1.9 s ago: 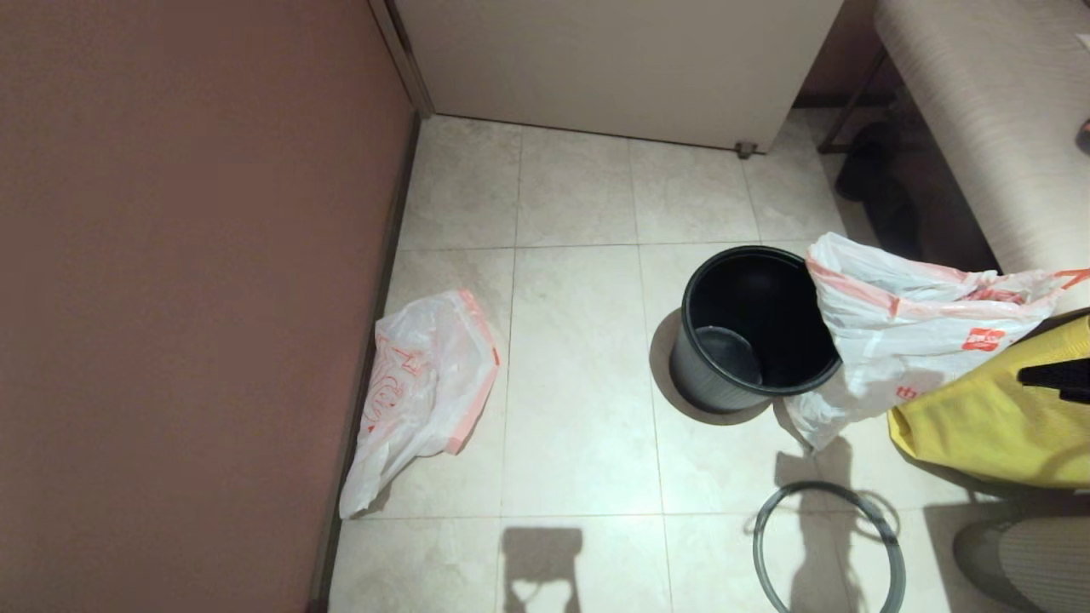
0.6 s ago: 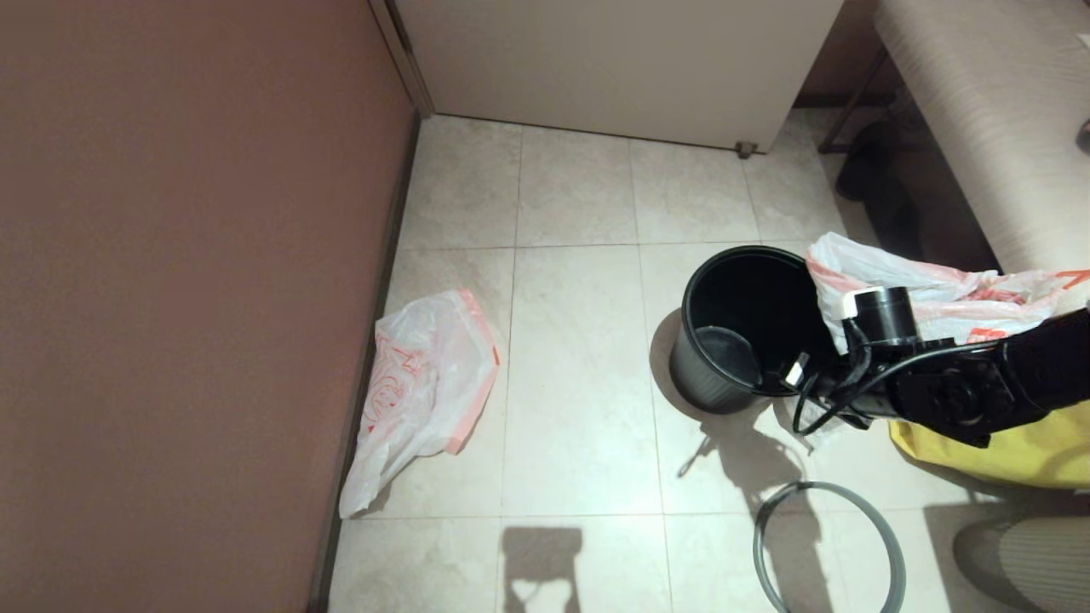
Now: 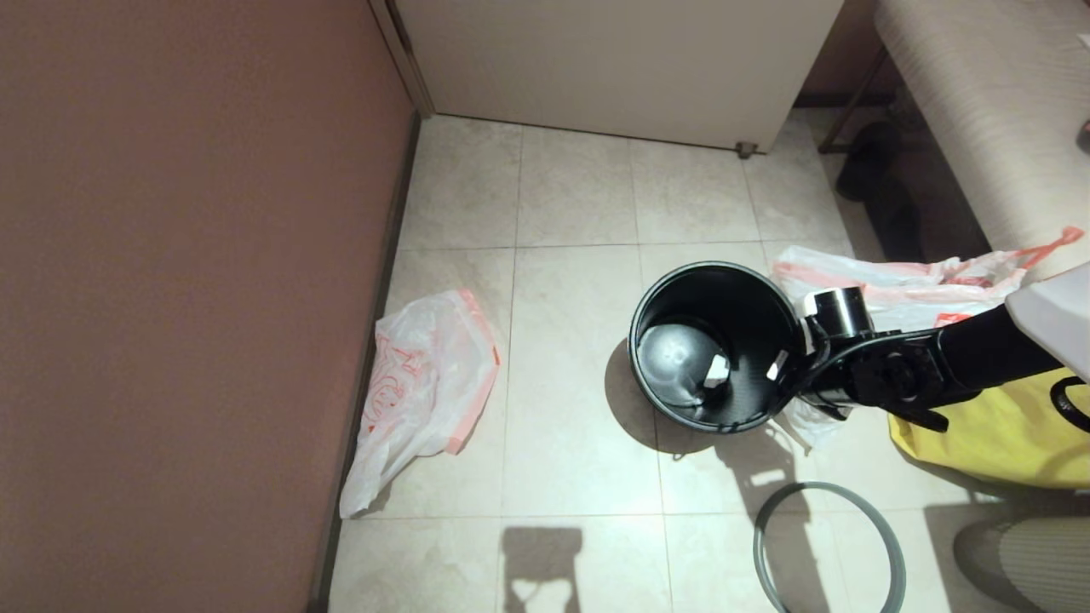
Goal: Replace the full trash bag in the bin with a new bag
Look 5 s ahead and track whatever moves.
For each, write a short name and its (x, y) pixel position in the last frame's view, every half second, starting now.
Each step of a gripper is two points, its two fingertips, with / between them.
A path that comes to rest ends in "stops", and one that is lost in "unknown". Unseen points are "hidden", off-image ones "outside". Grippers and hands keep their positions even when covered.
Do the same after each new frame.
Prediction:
black trash bin: (715, 347) (665, 397) (625, 453) (635, 471) (640, 482) stops
white trash bag with red drawstring loop: (892, 327) (777, 341) (749, 354) stops
robot's right gripper: (787, 380)/(794, 384) (741, 409)/(749, 412) (702, 453)/(712, 454) (680, 470)/(728, 476) (744, 503)/(804, 503) (901, 528)/(903, 528) (977, 496)/(979, 497) outside outside outside outside

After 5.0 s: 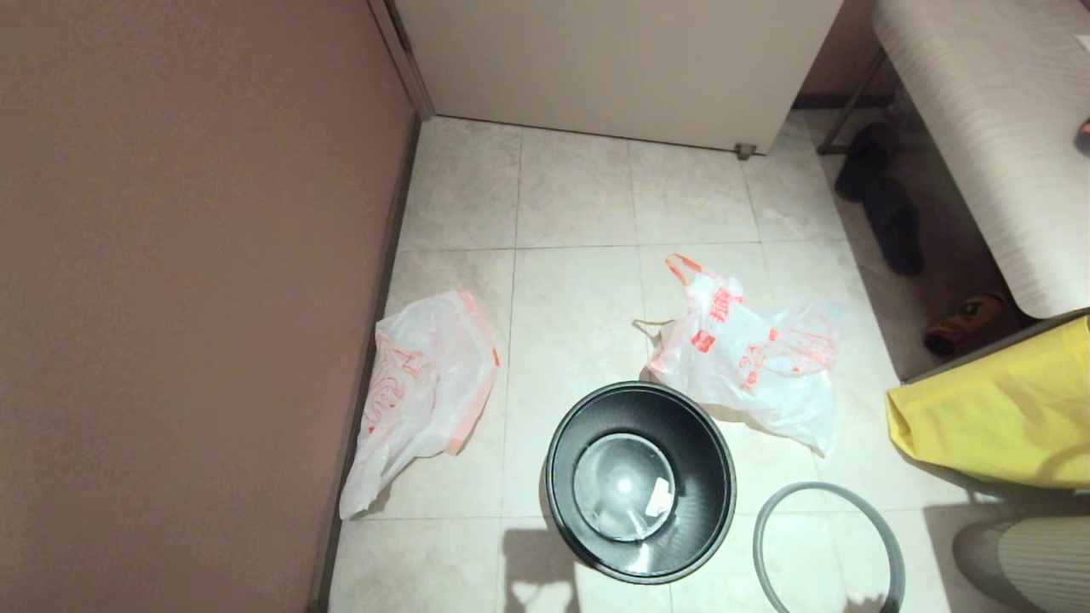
robot's left gripper: outside outside outside outside outside outside outside (100, 430)/(102, 431) (280, 389)/(282, 390) (391, 410)/(392, 410) (413, 419)/(428, 423)

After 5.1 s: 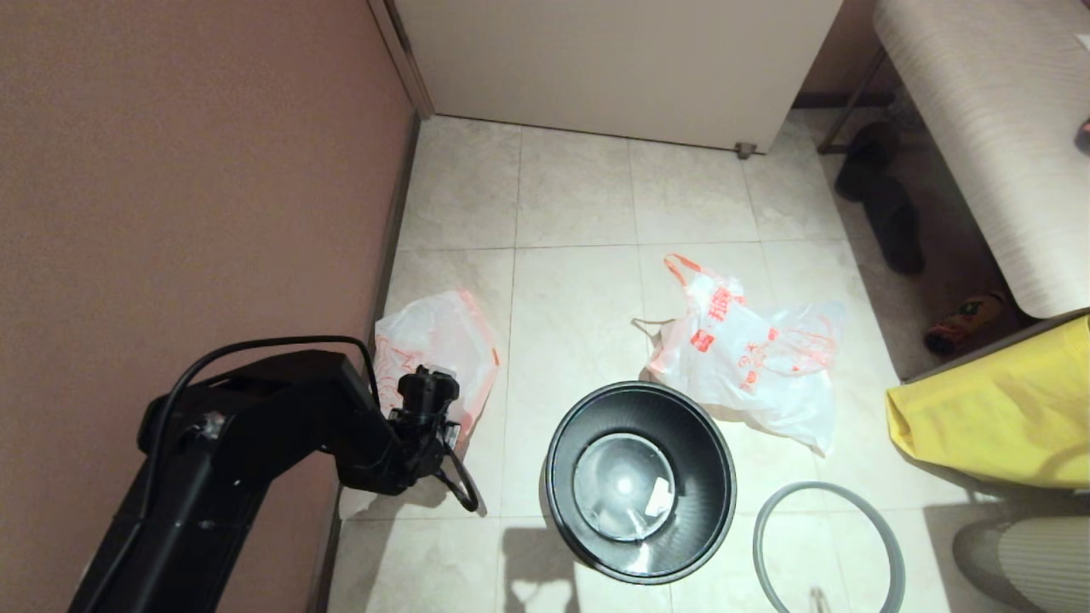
white trash bag with pink hem: (422, 390) (422, 390) (422, 390) (421, 390) (419, 393) (419, 393) (417, 393) (410, 395) (405, 397) (398, 397) (391, 398)
robot's left gripper: (410, 418)/(435, 424) (422, 422)/(465, 434) (424, 416)/(471, 430) (413, 409)/(461, 423) (402, 416)/(453, 432) (403, 422)/(453, 440) (388, 424)/(440, 440) (366, 419)/(418, 433) (361, 423)/(414, 437) (385, 425)/(410, 432) (396, 430)/(397, 431)

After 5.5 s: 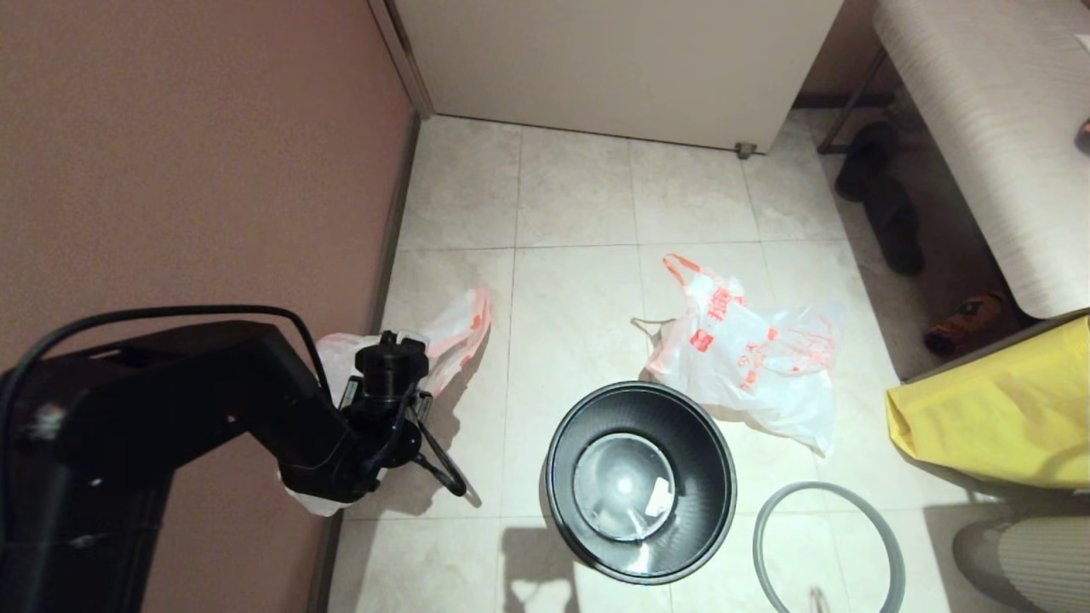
white trash bag with pink hem: (385, 398) (444, 349) (502, 300) (418, 264) (425, 309) (602, 339) (806, 367) (860, 379) (860, 384) (849, 395) (815, 415)
robot's left gripper: (382, 386)/(384, 386) (433, 311)/(435, 312) (399, 245)/(401, 245) (227, 181)/(228, 180) (376, 161)/(378, 159) (698, 128)/(703, 125) outside outside (925, 244)/(929, 242) (906, 264)/(910, 262) (899, 264)/(903, 262)

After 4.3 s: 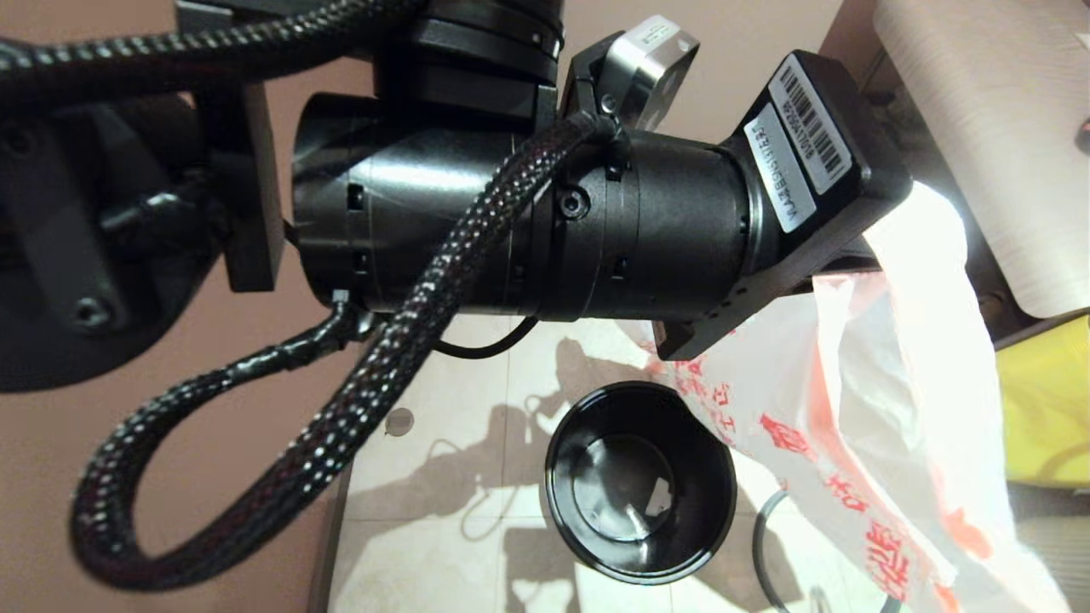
white trash bag with pink hem: (860, 388) (826, 408) (792, 428) (762, 439) (735, 445) (707, 451) (682, 454) (657, 456) (630, 465) (620, 477) (596, 486)
robot's left gripper: (906, 261)/(911, 259) (899, 264)/(903, 262) (883, 284)/(887, 282) (840, 358)/(845, 357) (847, 434)/(851, 434) (755, 519)/(758, 519) (727, 527)/(730, 528) (680, 578)/(684, 579) outside (626, 563)/(628, 563) (609, 465)/(610, 465)
robot's right gripper: outside outside outside outside outside outside outside outside (1008, 329)/(1010, 329) (758, 226)/(759, 226) (656, 255)/(657, 255)

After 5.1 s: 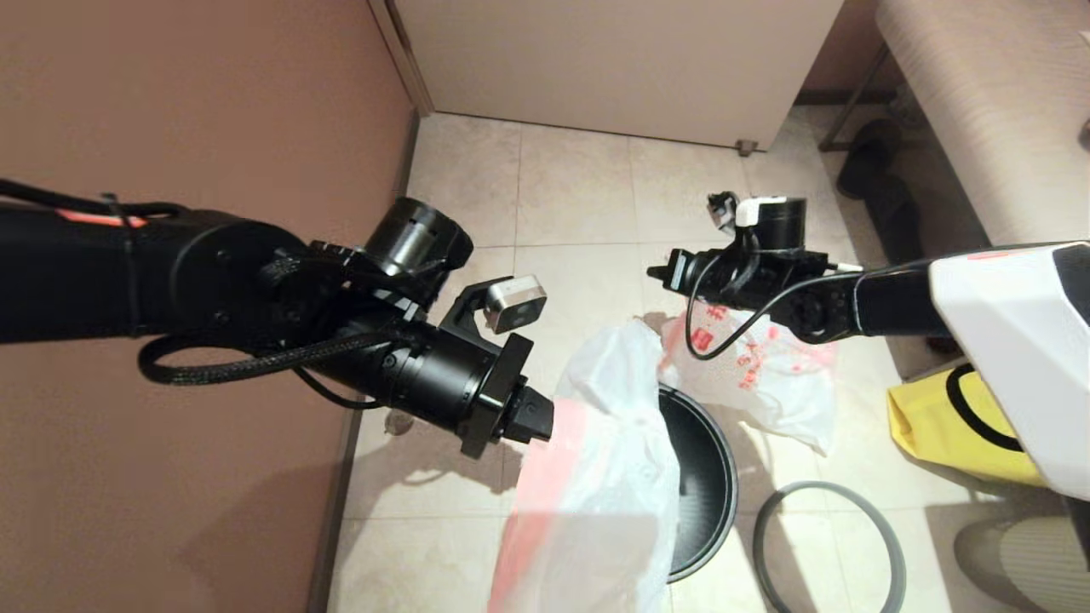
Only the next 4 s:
white trash bag with pink hem: (591, 487) (563, 496) (550, 509) (552, 513) (564, 512) (583, 506) (621, 487) stops
robot's left gripper: (604, 455)/(605, 455) (569, 477)/(569, 477) (570, 455)/(571, 455) (578, 441)/(578, 441) (597, 444)/(598, 444) (638, 416)/(639, 416) (685, 364)/(686, 364) (650, 345)/(651, 345) (644, 367)/(645, 366)
robot's right gripper: (650, 267)/(651, 268) (633, 360)/(634, 360) (643, 420)/(644, 420) (642, 432)/(643, 432) (669, 430)/(670, 431) (758, 418)/(759, 418) (793, 411)/(794, 410) (796, 420)/(797, 420) (755, 418)/(756, 418)

